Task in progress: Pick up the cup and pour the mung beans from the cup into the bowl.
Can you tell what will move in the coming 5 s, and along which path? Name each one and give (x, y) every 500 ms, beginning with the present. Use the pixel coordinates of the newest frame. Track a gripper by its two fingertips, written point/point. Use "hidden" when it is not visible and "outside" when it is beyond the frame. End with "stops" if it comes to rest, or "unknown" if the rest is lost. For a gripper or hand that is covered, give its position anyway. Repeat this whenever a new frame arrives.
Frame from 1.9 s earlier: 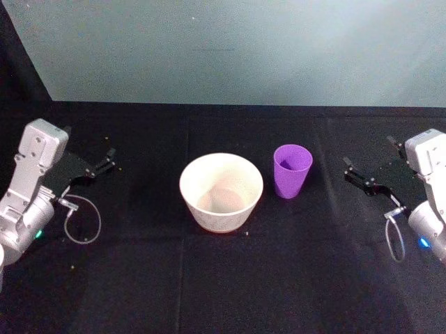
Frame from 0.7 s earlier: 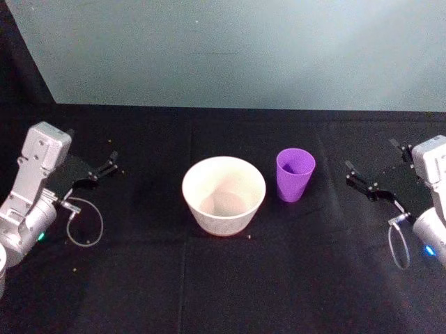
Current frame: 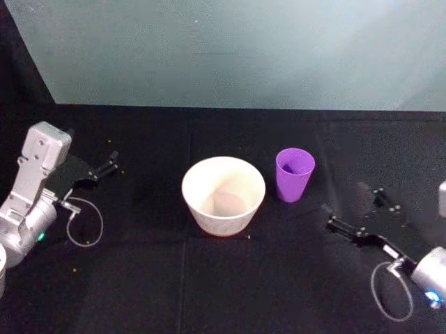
purple plastic cup: (294, 175) (293, 173) (292, 171) (291, 171) (291, 171) (291, 174) (292, 165) (293, 157) (297, 139) (312, 93) (315, 75)
right gripper: (324, 207)/(361, 184) (293, 197)/(328, 173) (283, 186)/(318, 163) (274, 174)/(307, 152) (270, 167)/(304, 147) (270, 170)/(304, 150) (272, 162)/(305, 143) (274, 155)/(306, 136) (277, 138)/(309, 120) (290, 90)/(326, 71) (292, 70)/(329, 53)

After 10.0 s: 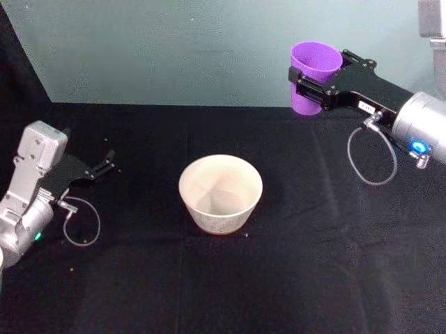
purple plastic cup: (314, 77) (314, 79) (314, 79) (314, 79) (314, 79) (314, 77) (315, 77) (306, 98) (291, 129) (278, 141) (271, 141)
right gripper: (291, 72)/(328, 55) (291, 74)/(328, 57) (291, 74)/(328, 57) (291, 74)/(328, 57) (291, 74)/(328, 57) (291, 72)/(328, 55) (292, 73)/(328, 55) (284, 97)/(319, 77) (273, 135)/(304, 111) (263, 152)/(287, 120) (259, 154)/(275, 119)

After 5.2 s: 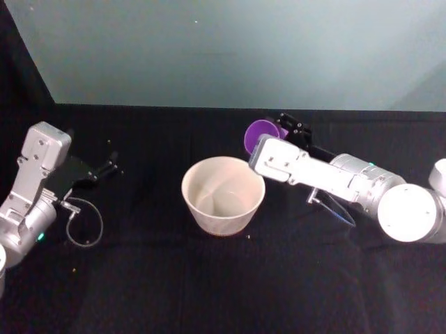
purple plastic cup: (269, 141) (267, 141) (268, 141) (268, 140) (267, 143) (262, 143) (259, 143) (261, 139) (271, 134) (284, 132) (302, 146)
green mung beans: hidden (273, 144) (270, 145) (264, 148) (255, 158) (227, 189) (220, 201) stops
right gripper: (257, 155)/(270, 120) (256, 156)/(264, 120) (256, 157)/(256, 122) (259, 154)/(251, 125) (261, 154)/(247, 131) (259, 150)/(241, 135) (257, 147)/(236, 137) (259, 143)/(236, 135) (264, 146)/(259, 120) (271, 150)/(283, 111) (284, 153)/(314, 129)

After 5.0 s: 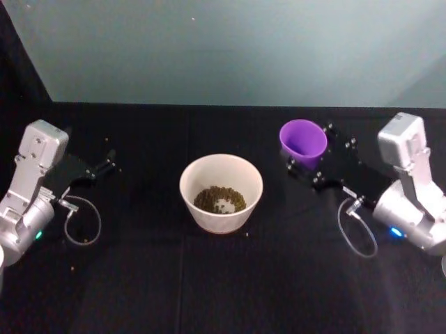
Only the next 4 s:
purple plastic cup: (302, 146) (311, 171) (310, 180) (305, 187) (304, 189) stops
right gripper: (284, 153)/(314, 129) (293, 172)/(324, 152) (291, 179)/(323, 161) (287, 187)/(318, 168) (286, 189)/(317, 170) (282, 189)/(315, 166) (290, 172)/(329, 148) (331, 144)/(378, 126) (367, 141)/(417, 128)

